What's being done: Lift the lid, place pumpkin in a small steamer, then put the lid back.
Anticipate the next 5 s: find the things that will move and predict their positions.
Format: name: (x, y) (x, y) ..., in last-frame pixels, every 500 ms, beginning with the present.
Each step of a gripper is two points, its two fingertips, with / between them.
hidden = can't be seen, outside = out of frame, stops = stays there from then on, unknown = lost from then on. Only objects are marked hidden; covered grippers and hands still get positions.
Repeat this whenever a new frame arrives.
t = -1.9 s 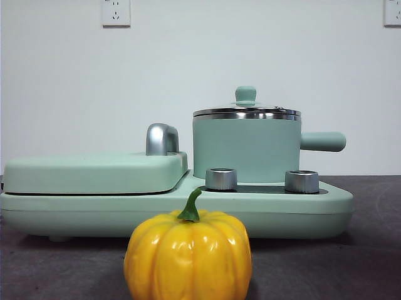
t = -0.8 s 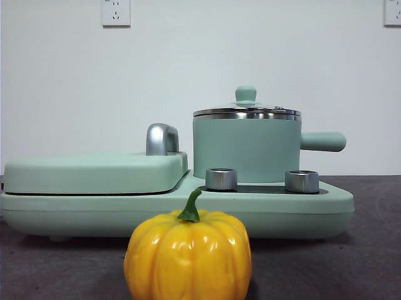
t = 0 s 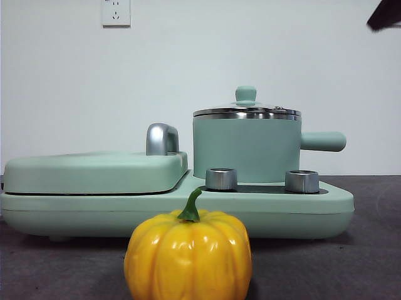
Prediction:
glass lid with green knob: (247, 106) (247, 106) (247, 106) (247, 106) (247, 106) (247, 106) (247, 106) (247, 105) (247, 105) (235, 75) (193, 50)
left gripper: outside outside (143, 2)/(127, 13) (214, 39)/(193, 51) (256, 56)/(233, 67) (263, 91)/(238, 98) (264, 92)/(239, 99) (260, 93)/(244, 97) (259, 93)/(244, 97) (247, 57)/(232, 61) (210, 29)/(195, 34)
right gripper: (368, 25)/(373, 29) (369, 43)/(374, 47) (350, 24)/(370, 30) (339, 5)/(361, 13) (338, 3)/(360, 11) (338, 3)/(360, 11) (338, 3)/(360, 11) (338, 3)/(360, 11) (338, 3)/(360, 11) (339, 5)/(361, 12) (342, 12)/(361, 19)

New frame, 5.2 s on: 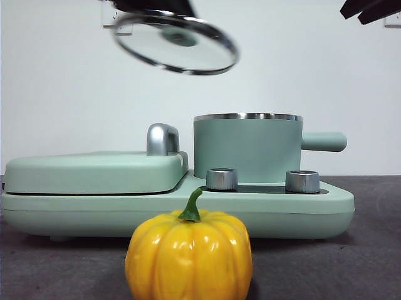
glass lid with green knob: (176, 42) (107, 36) (61, 19) (54, 11) stops
yellow pumpkin: (188, 257) (188, 257) (188, 257) (188, 257) (188, 257) (187, 257) (193, 229) (218, 145) (252, 50) (245, 75) (244, 113)
left gripper: (195, 20)/(180, 25) (135, 11)/(119, 16) (84, 0)/(67, 1) (75, 0)/(59, 0) outside outside outside outside outside outside outside
right gripper: (343, 15)/(361, 21) (307, 13)/(318, 36) (249, 89)/(264, 100) (195, 187)/(228, 169) (183, 252)/(220, 225) (185, 284)/(219, 248) (190, 251)/(224, 222) (209, 142)/(250, 139) (236, 37)/(285, 57) (228, 66)/(275, 80) (227, 109)/(270, 113)

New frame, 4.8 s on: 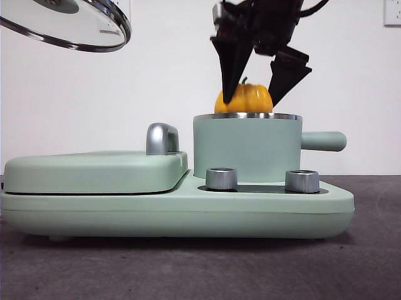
glass lid with green knob: (54, 11) (59, 6) (59, 6) (59, 6) (59, 6) (60, 6) (108, 17) (180, 54) (227, 93) (240, 104) (247, 103)
yellow pumpkin: (244, 106) (244, 125) hidden hidden hidden hidden hidden hidden hidden hidden hidden
left gripper: outside outside outside outside outside outside (131, 1)/(115, 1) (196, 35)/(179, 38) (239, 75)/(223, 79) (252, 90)/(237, 93) (259, 88)/(243, 92)
right gripper: (226, 102)/(271, 107) (227, 122)/(268, 124) (229, 146)/(268, 144) (223, 144)/(266, 143) (229, 78)/(273, 86) (258, 36)/(304, 50) (317, 35)/(364, 52) (339, 42)/(386, 61) (347, 45)/(395, 64) (349, 47)/(397, 66) (350, 48)/(397, 66)

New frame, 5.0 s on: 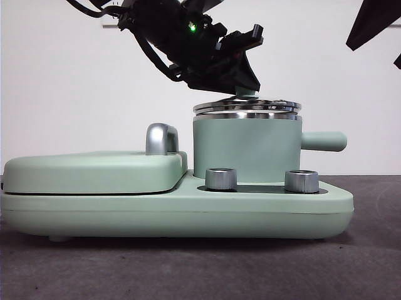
left gripper: (259, 88)/(243, 92) (260, 94)/(245, 97) (260, 94)/(244, 98) (262, 96)/(234, 101) (238, 54)/(206, 65) (176, 25)/(145, 44) (105, 37)/(75, 58) (56, 30)/(25, 51) (34, 31)/(23, 39) (20, 26)/(16, 30) outside
right gripper: (350, 47)/(397, 66) (350, 48)/(398, 67) (350, 48)/(398, 67) (350, 48)/(398, 67) (350, 48)/(398, 67) (343, 51)/(390, 71) (318, 59)/(364, 79) (310, 65)/(355, 85) (322, 65)/(336, 71) (325, 64)/(329, 65) (325, 63)/(329, 65)

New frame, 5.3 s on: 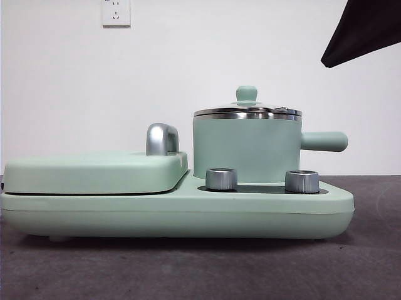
right gripper: (325, 63)/(329, 65) (325, 63)/(329, 65) (325, 63)/(329, 65) (325, 63)/(329, 65) (331, 59)/(336, 61) outside outside outside outside outside outside

